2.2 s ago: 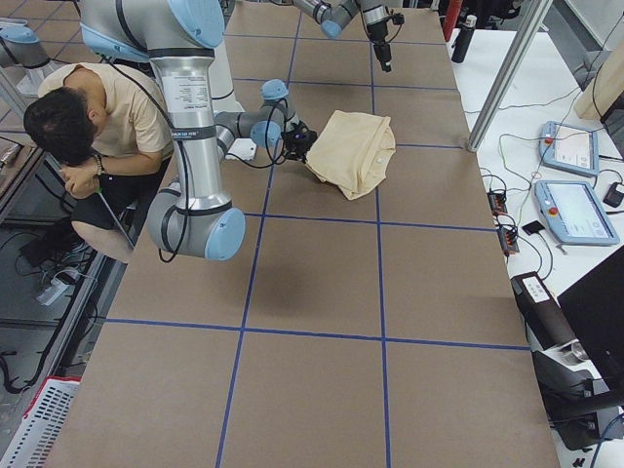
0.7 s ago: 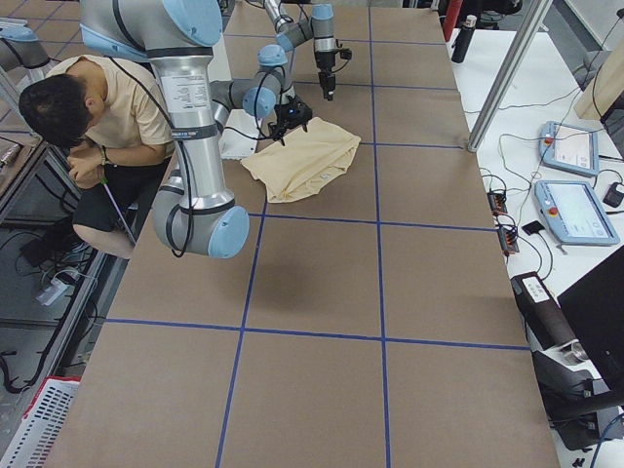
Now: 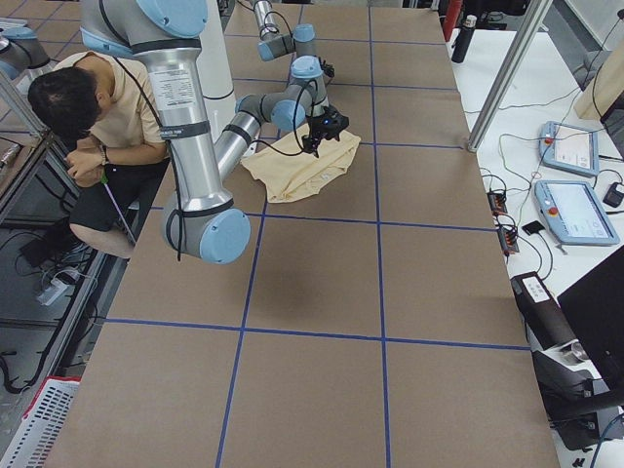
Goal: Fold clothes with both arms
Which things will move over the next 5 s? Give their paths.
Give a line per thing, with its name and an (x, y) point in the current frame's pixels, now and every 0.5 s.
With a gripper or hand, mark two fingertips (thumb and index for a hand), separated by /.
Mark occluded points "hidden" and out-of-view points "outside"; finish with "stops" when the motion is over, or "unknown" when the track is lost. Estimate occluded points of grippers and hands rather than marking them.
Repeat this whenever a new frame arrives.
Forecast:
pale yellow shirt: (302, 160) (302, 160) (302, 160) (302, 160) (316, 154) (333, 146) (345, 140) stops
hand on the right: (69, 156)/(68, 166) (69, 157)/(68, 166) (69, 157)/(68, 167) (68, 158)/(68, 168) (69, 157)/(69, 167) (70, 156)/(71, 167) (78, 162)/(79, 172) (102, 185)/(104, 192) (118, 194)/(120, 202) (123, 185)/(121, 197) (127, 178)/(123, 193)
robot's left gripper: (313, 114)/(315, 117) (316, 115)/(319, 119) (317, 118)/(319, 121) (318, 121)/(318, 121) (338, 112)/(338, 112) (381, 112)/(381, 113) (397, 110)/(398, 113) (390, 88)/(391, 91) (383, 79)/(384, 82) stops
robot's right gripper: (337, 142)/(318, 157) (339, 146)/(319, 161) (339, 149)/(320, 163) (339, 150)/(319, 165) (339, 152)/(319, 166) (338, 151)/(320, 166) (330, 139)/(315, 155) (316, 134)/(307, 150) (304, 138)/(304, 145) (301, 141)/(303, 147) (299, 146)/(300, 148)

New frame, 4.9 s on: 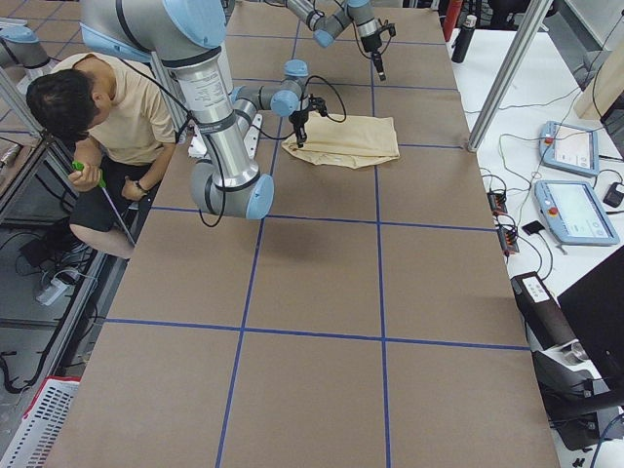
robot's right gripper: (299, 144)/(301, 148) (299, 147)/(299, 147) (296, 152)/(296, 152) (291, 154)/(291, 154) (293, 148)/(293, 155) (299, 139)/(288, 153) (299, 142)/(284, 154) (300, 145)/(284, 156) (299, 147)/(286, 157) (297, 151)/(290, 155) (293, 152)/(292, 153)

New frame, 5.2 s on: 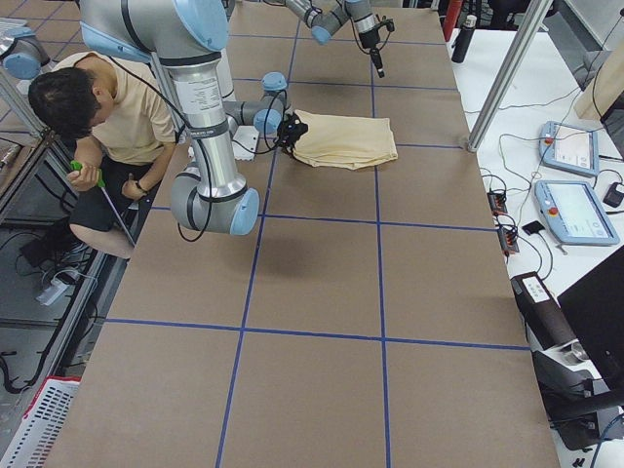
hand on the right: (131, 175)/(124, 190) (131, 175)/(124, 190) (131, 175)/(124, 190) (130, 174)/(123, 188) (130, 174)/(123, 186) (130, 174)/(123, 186) (130, 174)/(123, 186) (129, 174)/(123, 186) (129, 173)/(123, 186) (127, 176)/(122, 189) (122, 188)/(121, 197)
robot's left gripper: (381, 76)/(382, 78) (360, 84)/(363, 84) (321, 100)/(325, 101) (298, 110)/(303, 112) (290, 114)/(294, 116) (284, 117)/(287, 119) (283, 119)/(285, 121) (283, 120)/(285, 122) (285, 121)/(285, 121) (286, 119)/(286, 119) (284, 114)/(284, 114)

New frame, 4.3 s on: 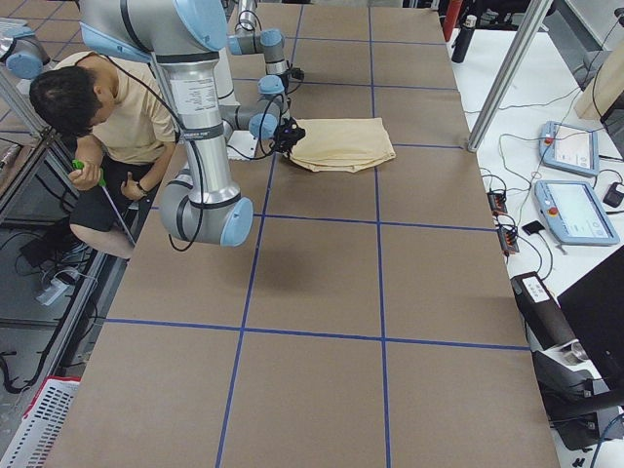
green-handled metal rod: (107, 199) (107, 199) (107, 199) (112, 201) (117, 204) (122, 206) (122, 203) (122, 198) stops
hand on the left: (99, 172)/(96, 182) (99, 172)/(96, 182) (99, 172)/(96, 182) (106, 166)/(104, 177) (115, 160)/(115, 171) (123, 154)/(126, 165) (122, 149)/(125, 161) (119, 145)/(122, 157) stops
hand on the right: (129, 173)/(123, 186) (123, 184)/(121, 195) (118, 196)/(119, 203) (118, 200)/(121, 207) stops
robot's left gripper: (286, 120)/(286, 120) (285, 116)/(285, 116) (281, 113)/(281, 113) (283, 116)/(286, 118) (285, 119)/(287, 120) (285, 121)/(287, 123) (287, 121)/(287, 121) (281, 111)/(282, 111) (273, 103)/(273, 103) (302, 95)/(302, 95) (340, 100)/(340, 100)
robot's right gripper: (290, 156)/(290, 156) (290, 155)/(290, 155) (290, 151)/(289, 152) (289, 152)/(289, 152) (289, 152)/(289, 152) (289, 152)/(289, 152) (289, 152)/(289, 152) (289, 150)/(288, 150) (280, 140)/(279, 140) (314, 139)/(313, 140) (349, 145)/(348, 146)

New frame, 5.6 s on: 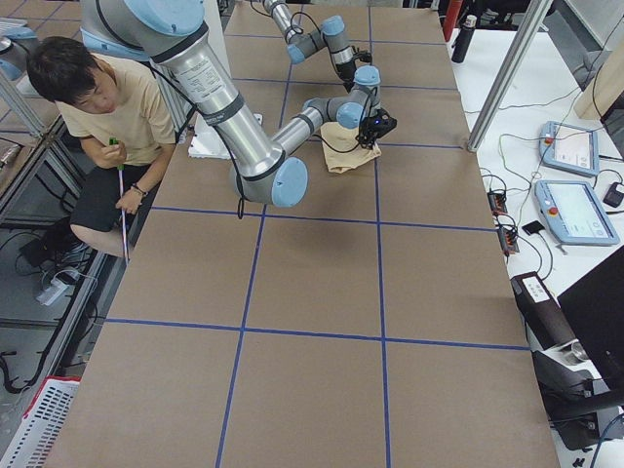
hand on the right: (118, 205)/(125, 212) (103, 147)/(104, 148) (89, 88)/(83, 84) outside outside outside outside outside outside outside outside
robot's left gripper: (359, 107)/(359, 107) (375, 105)/(378, 107) (381, 96)/(385, 99) (382, 66)/(381, 70) (381, 21)/(376, 27) outside outside outside/(358, 5) outside/(356, 6) outside/(355, 2) outside/(355, 0)
robot's right gripper: (372, 148)/(372, 149) (396, 151)/(388, 159) (420, 155)/(407, 171) (420, 194)/(413, 216) (404, 255)/(405, 284) (382, 296)/(387, 330) (374, 301)/(378, 335) (364, 301)/(370, 335) (356, 303)/(362, 336) (359, 290)/(363, 323) (356, 290)/(359, 324)

